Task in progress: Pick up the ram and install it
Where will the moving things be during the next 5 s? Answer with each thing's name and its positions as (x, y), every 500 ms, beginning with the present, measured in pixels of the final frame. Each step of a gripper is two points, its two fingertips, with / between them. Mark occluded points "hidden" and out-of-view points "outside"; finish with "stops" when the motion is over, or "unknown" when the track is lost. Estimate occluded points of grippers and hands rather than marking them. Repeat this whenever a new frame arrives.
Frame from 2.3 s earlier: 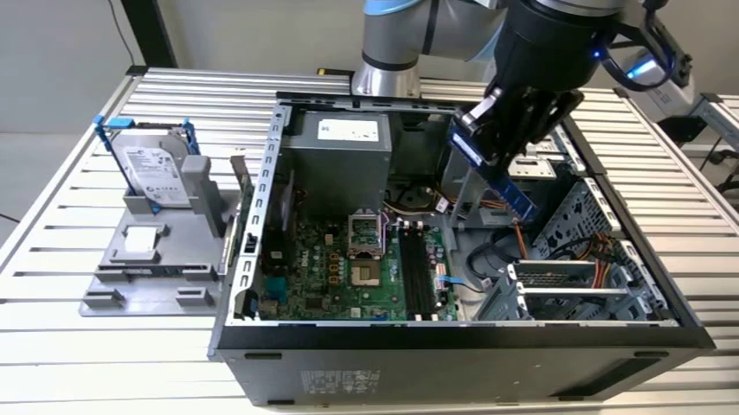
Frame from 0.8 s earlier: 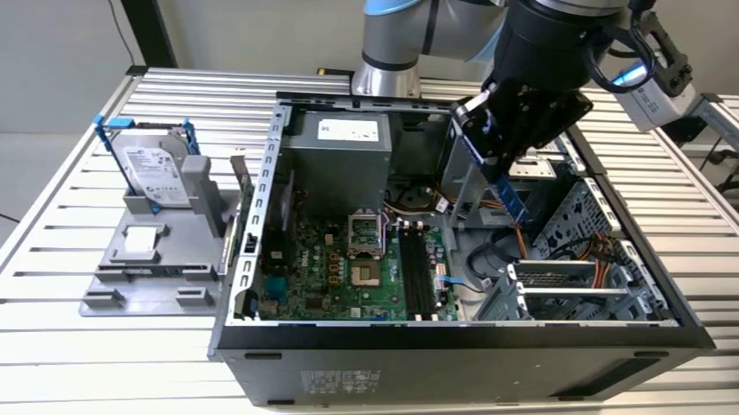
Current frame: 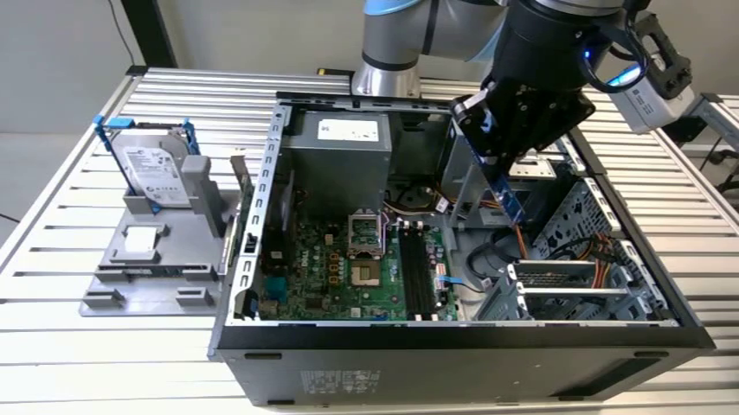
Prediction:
blue RAM stick: (493, 174) (493, 175) (493, 176) (491, 179) (489, 181) (487, 183) (485, 185) (484, 187) stops
gripper: (493, 175)/(493, 175) (493, 175)/(493, 175) (493, 176)/(493, 176) (492, 178)/(492, 178) (491, 180)/(491, 180) (488, 182)/(488, 182) (486, 184)/(486, 184) stops

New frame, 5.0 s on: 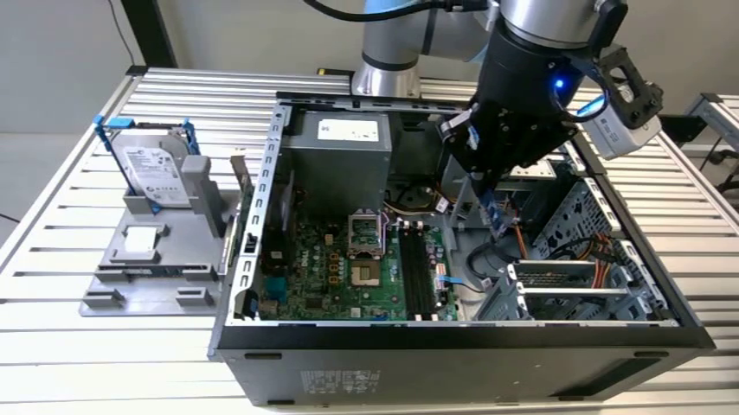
blue RAM stick: (482, 190) (479, 193) (477, 196) (475, 199) (472, 204) (469, 209) (466, 214) (463, 218) (460, 223) (457, 227) (453, 232)
gripper: (482, 188)/(482, 188) (480, 191)/(480, 191) (477, 193)/(477, 193) (475, 196)/(475, 196) (473, 200)/(473, 200) (471, 205)/(471, 205) (468, 211)/(468, 211) (465, 216)/(465, 216) (462, 221)/(462, 221) (460, 226)/(460, 226) (458, 229)/(458, 229)

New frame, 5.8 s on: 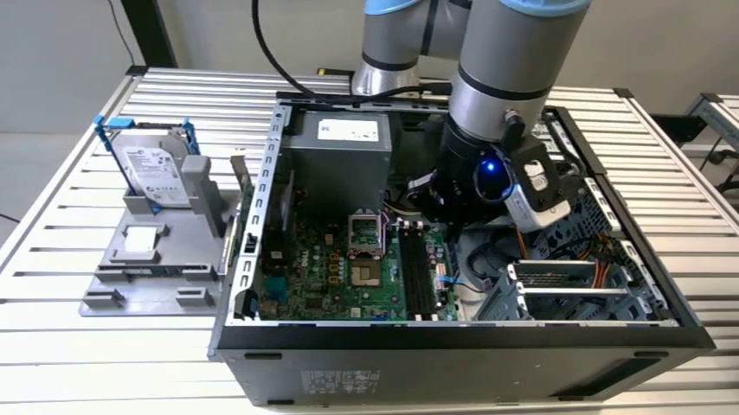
blue RAM stick: (448, 239) (444, 244) (441, 249) (439, 253) (438, 256) (437, 258) (436, 261) (435, 264) stops
gripper: (451, 236)/(451, 236) (448, 241)/(448, 241) (443, 245)/(443, 245) (439, 249)/(439, 249) (438, 253)/(438, 253) (437, 255)/(437, 255) (436, 258)/(436, 258) (435, 261)/(435, 261) stops

